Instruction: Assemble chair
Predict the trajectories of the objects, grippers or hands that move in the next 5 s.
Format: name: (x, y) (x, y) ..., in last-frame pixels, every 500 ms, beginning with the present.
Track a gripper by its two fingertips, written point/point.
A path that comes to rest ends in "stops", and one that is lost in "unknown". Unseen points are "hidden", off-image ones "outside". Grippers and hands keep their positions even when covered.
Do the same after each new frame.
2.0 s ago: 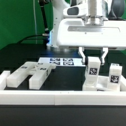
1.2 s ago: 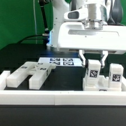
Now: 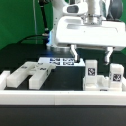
white chair leg: (91, 72) (91, 72) (91, 72) (91, 72) (91, 73) (92, 73) (93, 73) (93, 73) (94, 73) stops
white chair seat with attached leg: (104, 82) (104, 82) (104, 82) (104, 82) (103, 82) (106, 83) (107, 83) (107, 83) stops
gripper: (80, 62)/(103, 63) (81, 62)/(104, 63) (82, 63)/(105, 63) (80, 64)/(100, 64) (85, 65)/(95, 65) (87, 64)/(98, 65) (90, 64)/(99, 65) (92, 64)/(99, 66) (92, 64)/(100, 66) (88, 64)/(107, 67) (85, 66)/(109, 66)

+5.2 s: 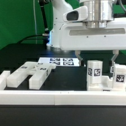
white chair leg: (94, 73) (94, 73) (95, 73) (94, 73) (95, 73) (96, 73) (97, 73) stops
gripper: (85, 66)/(109, 66) (86, 66)/(105, 65) (90, 67)/(100, 66) (90, 66)/(101, 66) (92, 66)/(102, 67) (95, 66)/(102, 67) (93, 65)/(104, 68) (89, 65)/(111, 67) (86, 67)/(111, 67) (86, 68)/(109, 67) (92, 67)/(103, 67)

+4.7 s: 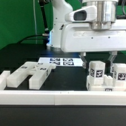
gripper: (88, 68)/(107, 67) (92, 67)/(103, 67) (92, 67)/(102, 68) (93, 67)/(102, 69) (94, 67)/(101, 69) (86, 66)/(107, 69) (85, 66)/(109, 68) (85, 67)/(108, 67) (87, 68)/(105, 67) (91, 68)/(101, 68) (90, 67)/(100, 68)

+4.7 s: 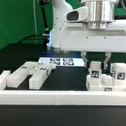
gripper: (91, 68)/(101, 68) (90, 67)/(99, 69) (91, 67)/(97, 69) (86, 66)/(102, 69) (82, 66)/(105, 69) (84, 66)/(108, 67) (85, 67)/(104, 67) (89, 67)/(100, 67) (88, 67)/(98, 68) (90, 66)/(98, 68) (92, 66)/(96, 68)

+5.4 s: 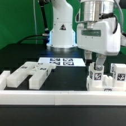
gripper: (90, 66)/(97, 69) (86, 65)/(103, 69) (85, 67)/(108, 70) (84, 67)/(108, 69) (85, 68)/(105, 69) (90, 68)/(101, 68) (90, 67)/(100, 69) (93, 67)/(101, 69) (93, 67)/(100, 69) (85, 66)/(106, 70) (84, 67)/(108, 69)

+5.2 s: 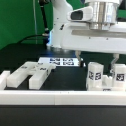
white chair leg: (95, 75) (95, 75) (94, 75) (93, 75) (92, 75) (91, 75) (89, 75) (89, 75) (89, 75) (90, 75) (91, 76)
white chair seat with attached leg: (107, 82) (107, 82) (106, 82) (106, 82) (105, 82) (104, 82) (103, 82) (103, 82) (103, 82) (103, 82) (104, 82)
gripper: (84, 67)/(108, 69) (83, 67)/(106, 68) (89, 68)/(100, 68) (89, 67)/(99, 68) (86, 67)/(96, 68) (81, 63)/(105, 66) (82, 60)/(105, 63) (79, 62)/(101, 64) (79, 74)/(100, 77) (80, 80)/(100, 83) (86, 81)/(97, 83)

